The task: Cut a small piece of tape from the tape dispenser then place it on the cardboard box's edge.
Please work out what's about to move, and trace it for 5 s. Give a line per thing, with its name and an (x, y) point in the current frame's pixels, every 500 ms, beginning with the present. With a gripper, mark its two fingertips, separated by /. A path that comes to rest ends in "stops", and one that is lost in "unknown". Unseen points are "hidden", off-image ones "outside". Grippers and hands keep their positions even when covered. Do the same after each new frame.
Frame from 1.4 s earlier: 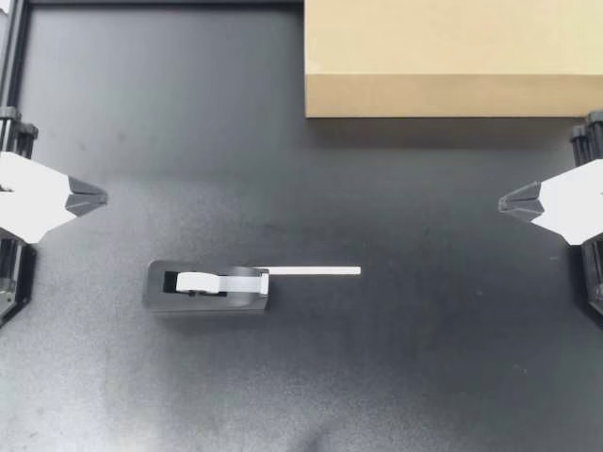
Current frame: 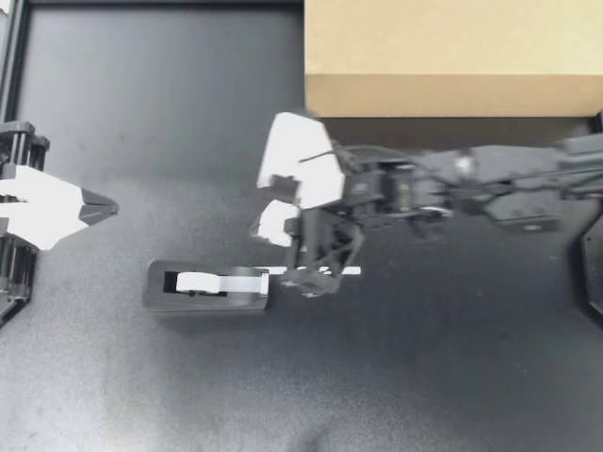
small piece of translucent tape: (242, 283) (242, 283) (242, 283) (242, 283) (242, 283) (242, 283) (242, 283) (247, 279) (269, 282) (288, 284) (289, 288)
robot's left gripper: (98, 208)/(98, 209) (99, 212)/(99, 212) (100, 214)/(100, 214) (101, 217)/(101, 217) stops
robot's right gripper: (257, 228)/(257, 228) (247, 254)/(247, 253) (238, 245)/(238, 245) (228, 268)/(236, 243) (229, 284)/(237, 261) (232, 292)/(237, 273) (234, 279)/(235, 275) (228, 277)/(229, 274) (257, 280)/(258, 278) (274, 282)/(275, 279) (281, 279)/(282, 276)

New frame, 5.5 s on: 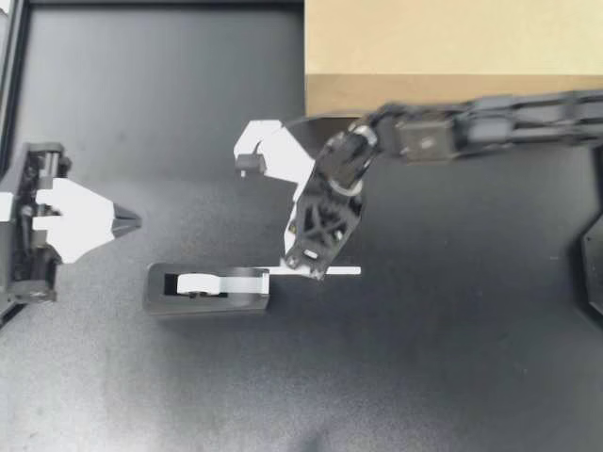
small piece of translucent tape: (297, 268) (289, 235) (274, 209) (264, 203) (260, 207) (256, 210) (258, 212) (260, 215) (275, 196) (298, 113) (310, 63)
robot's left gripper: (125, 218)/(124, 229) (168, 204)/(167, 235) (213, 203)/(214, 236) (224, 200)/(225, 233) (225, 198)/(226, 231) (227, 210)/(227, 219) (226, 215)/(226, 215) (226, 214)/(226, 214) (234, 214)/(234, 214) (272, 95)/(272, 95) (292, 65)/(292, 65)
robot's right gripper: (290, 261)/(292, 258) (287, 223)/(287, 220) (267, 201)/(267, 197) (257, 196)/(256, 193) (251, 204)/(250, 200) (250, 206)/(250, 202) (251, 208)/(251, 204) (251, 228)/(249, 189) (284, 178)/(287, 142) (333, 112)/(343, 76) (354, 61)/(358, 52)

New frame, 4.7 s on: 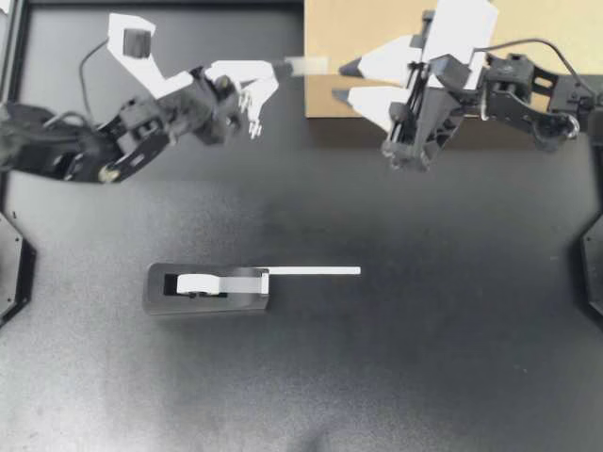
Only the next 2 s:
robot's left gripper: (279, 68)/(279, 68) (298, 64)/(298, 64) (293, 61)/(293, 61) (291, 66)/(291, 66) (290, 67)/(290, 67)
robot's right gripper: (343, 89)/(356, 57) (351, 58)/(351, 58) (335, 60)/(335, 60) (327, 63)/(327, 63) (322, 57)/(322, 57)

